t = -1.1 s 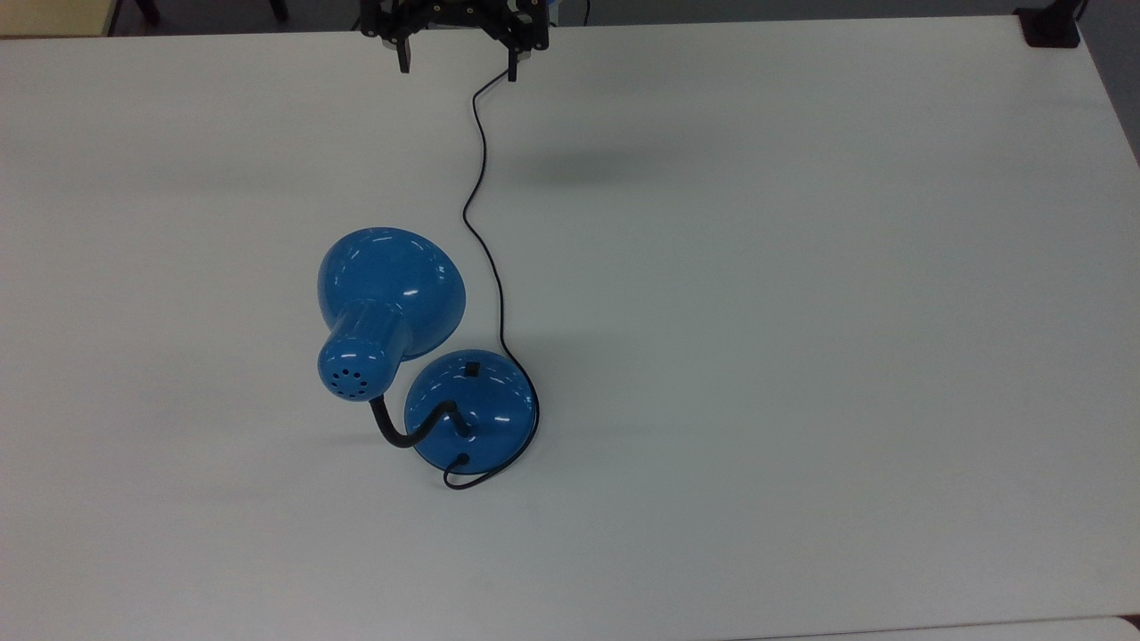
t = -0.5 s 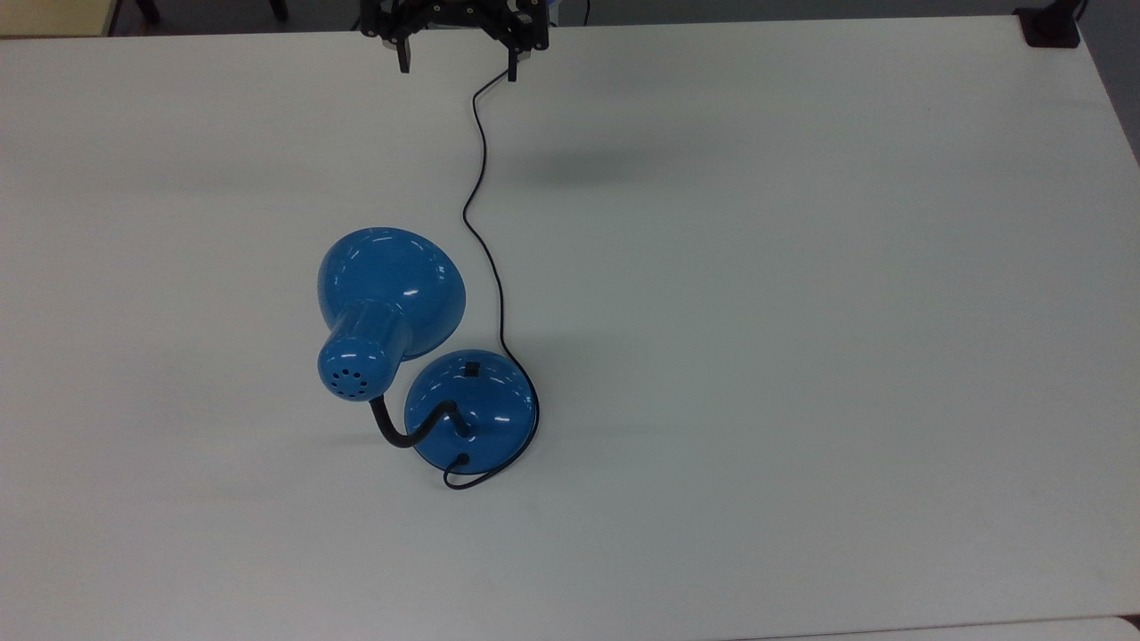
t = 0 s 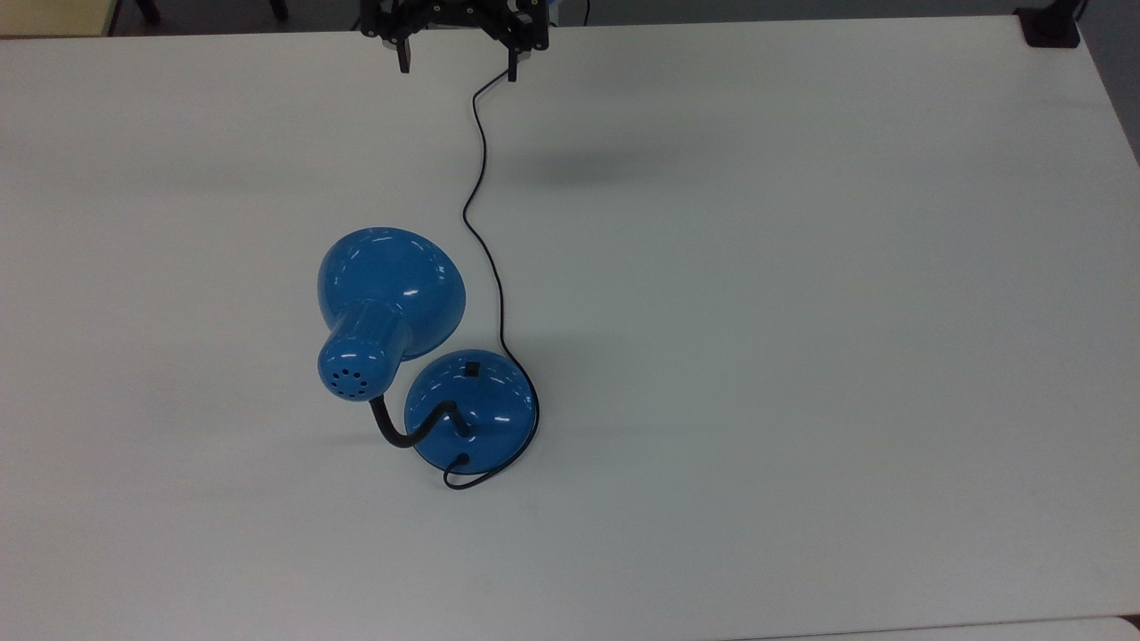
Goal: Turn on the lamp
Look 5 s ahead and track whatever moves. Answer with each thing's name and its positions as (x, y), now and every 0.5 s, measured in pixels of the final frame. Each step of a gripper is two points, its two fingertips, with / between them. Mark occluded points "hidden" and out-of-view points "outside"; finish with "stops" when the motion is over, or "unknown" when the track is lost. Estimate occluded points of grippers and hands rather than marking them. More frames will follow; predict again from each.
gripper: (413, 67)/(508, 74) (433, 78)/(489, 82) (461, 86)/(462, 86) (469, 181)/(470, 181) (484, 288)/(485, 288) (491, 321)/(492, 321) (487, 357)/(488, 357) (477, 370)/(477, 370) (469, 376)/(470, 376) (468, 381)/(468, 381) (484, 293)/(485, 293)

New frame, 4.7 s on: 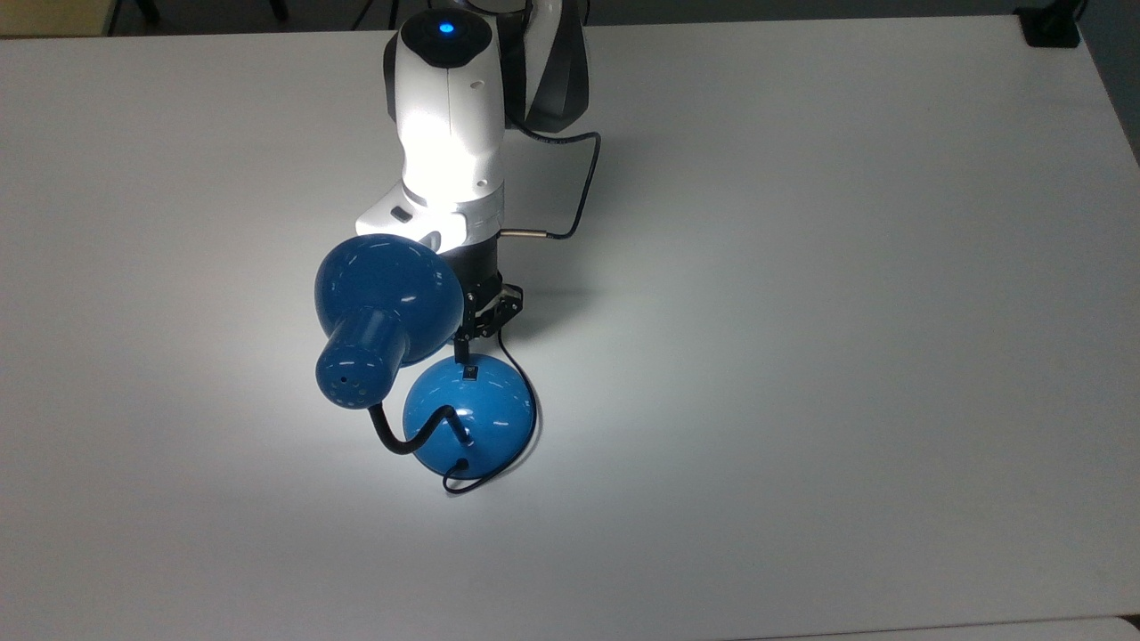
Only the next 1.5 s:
gripper: (465, 364)/(466, 364) (484, 233)/(490, 233) (432, 122)/(472, 126) (399, 90)/(493, 101)

